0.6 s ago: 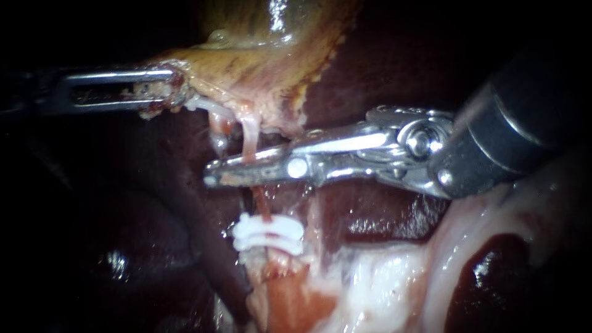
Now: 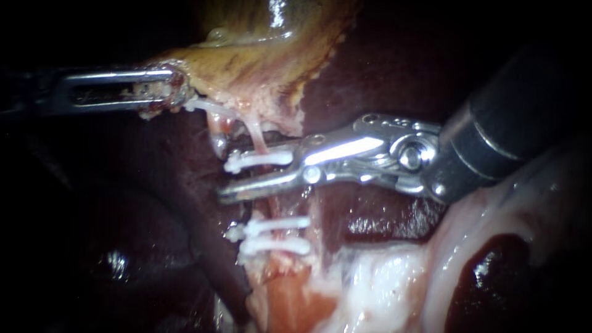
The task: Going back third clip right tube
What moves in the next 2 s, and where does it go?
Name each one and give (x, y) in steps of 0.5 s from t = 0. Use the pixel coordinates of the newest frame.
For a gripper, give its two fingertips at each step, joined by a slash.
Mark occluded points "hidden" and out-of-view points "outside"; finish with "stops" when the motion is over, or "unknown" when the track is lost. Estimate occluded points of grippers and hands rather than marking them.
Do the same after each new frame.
white surgical clip: (259, 161) (286, 144) (259, 147) (261, 149) (277, 152)
yellow gallbladder: (263, 56) (265, 53) (265, 53) (268, 55) (279, 56)
left gripper: (181, 72)/(182, 94) (184, 77)/(185, 98) (183, 77)/(184, 98) (189, 80)/(190, 101) (215, 86)/(216, 106)
right gripper: (228, 151)/(220, 195) (250, 133)/(250, 191) (306, 136)/(304, 194) (343, 147)/(341, 210) (359, 156)/(359, 219)

